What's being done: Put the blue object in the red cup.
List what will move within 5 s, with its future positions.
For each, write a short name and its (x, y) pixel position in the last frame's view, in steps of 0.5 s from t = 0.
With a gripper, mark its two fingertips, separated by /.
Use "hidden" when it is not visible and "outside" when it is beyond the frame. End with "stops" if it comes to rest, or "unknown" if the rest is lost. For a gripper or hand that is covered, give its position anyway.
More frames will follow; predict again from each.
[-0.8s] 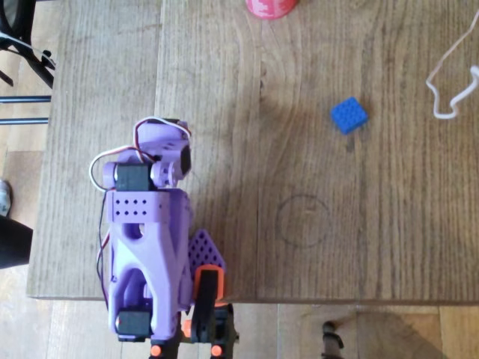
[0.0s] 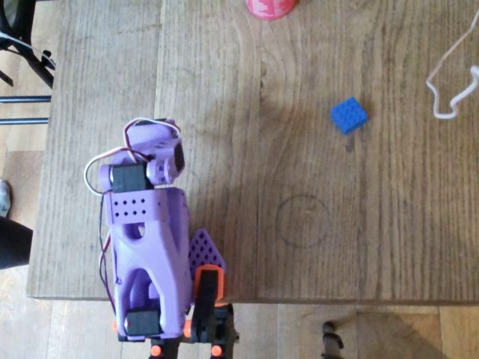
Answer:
blue toy brick: (349, 115) (349, 115) (349, 115) (349, 115) (349, 115) (350, 115) (353, 114) (371, 75) (391, 21) hidden hidden
purple robot gripper: (174, 142)/(171, 139) (213, 116)/(212, 112) (274, 105)/(275, 101) (308, 113)/(317, 98) (336, 120)/(353, 97) (341, 121)/(360, 97) (347, 120)/(367, 100) (365, 83)/(382, 66) (385, 28)/(403, 9) outside outside

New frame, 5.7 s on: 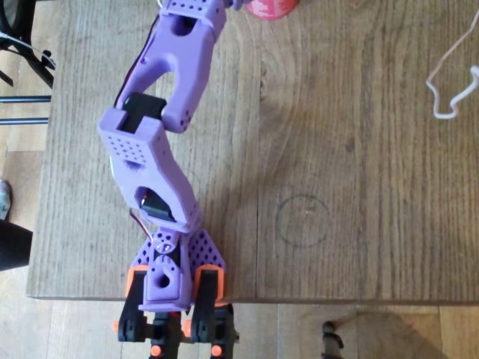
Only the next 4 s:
purple robot gripper: outside outside outside outside outside outside outside (149, 53)/(146, 47) (175, 113)/(173, 109)

